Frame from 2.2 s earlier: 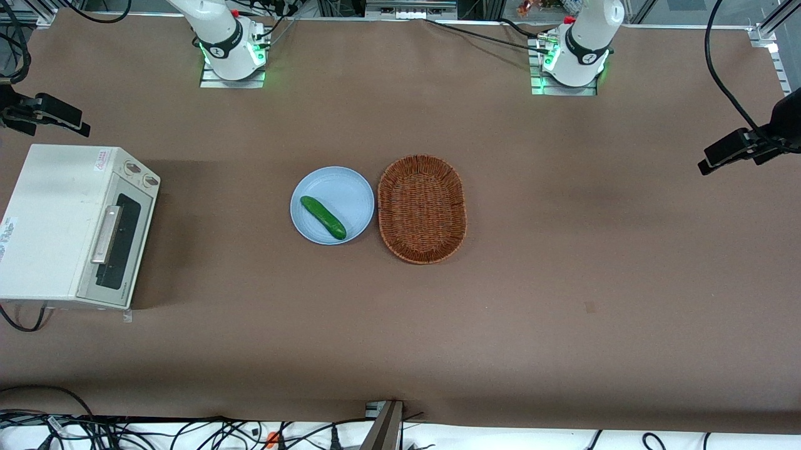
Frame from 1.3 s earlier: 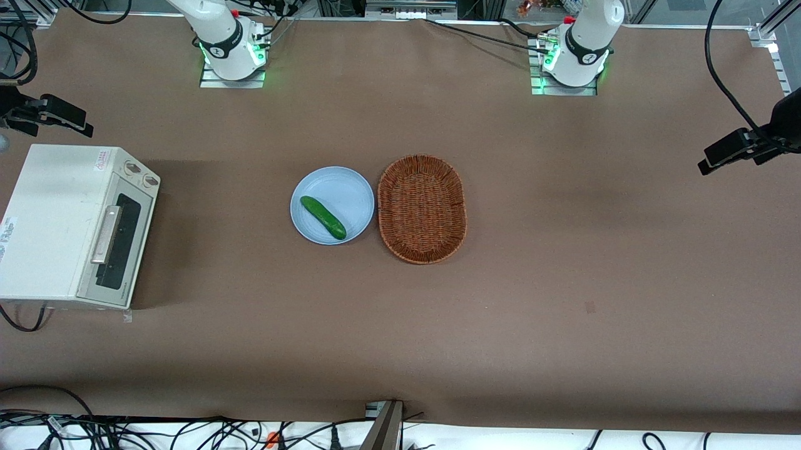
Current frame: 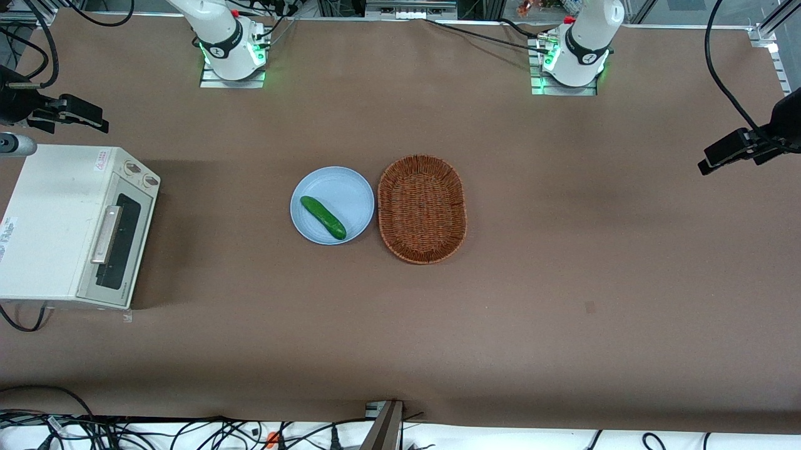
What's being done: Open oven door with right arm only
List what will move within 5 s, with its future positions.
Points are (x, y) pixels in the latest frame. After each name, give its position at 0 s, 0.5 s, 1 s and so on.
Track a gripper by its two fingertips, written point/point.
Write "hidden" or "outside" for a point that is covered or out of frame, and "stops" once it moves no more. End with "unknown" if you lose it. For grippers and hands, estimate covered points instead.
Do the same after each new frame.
toaster oven door: (115, 243) (115, 243) (115, 243) (115, 243) (115, 243) (115, 243) (115, 243) (117, 243) (123, 243) (134, 243) (148, 245)
gripper: (57, 130)/(105, 129) (65, 133)/(113, 133) (138, 163)/(145, 163) (139, 195)/(140, 195) (114, 215)/(115, 215) (108, 219)/(108, 219) (104, 222)/(104, 222) (108, 223)/(108, 223) (118, 225)/(118, 225) (141, 231)/(141, 231) (183, 244)/(183, 244)

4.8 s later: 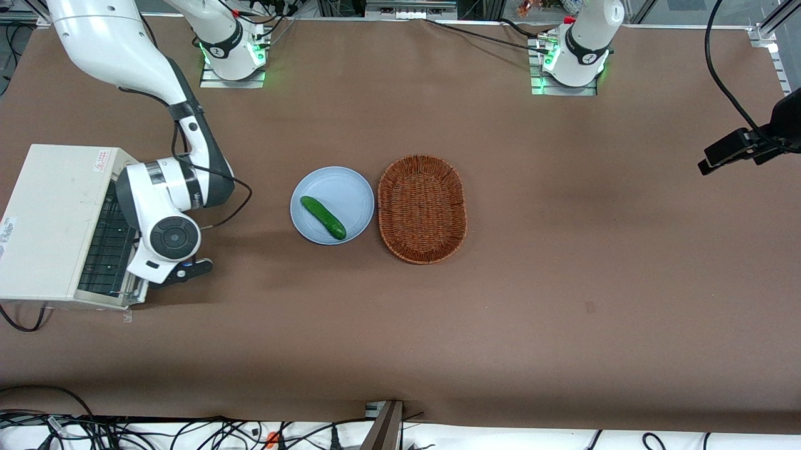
toaster oven door: (140, 244) (156, 247) (163, 250) (165, 252) stops
gripper: (164, 237)/(164, 237) (194, 251)/(194, 250) (201, 254)/(201, 254) (204, 254)/(204, 254) (207, 254)/(207, 254) (209, 251)/(209, 251) (226, 247)/(226, 247) (205, 243)/(206, 243) (160, 217)/(175, 219) (98, 181)/(141, 183) (47, 127)/(95, 129)

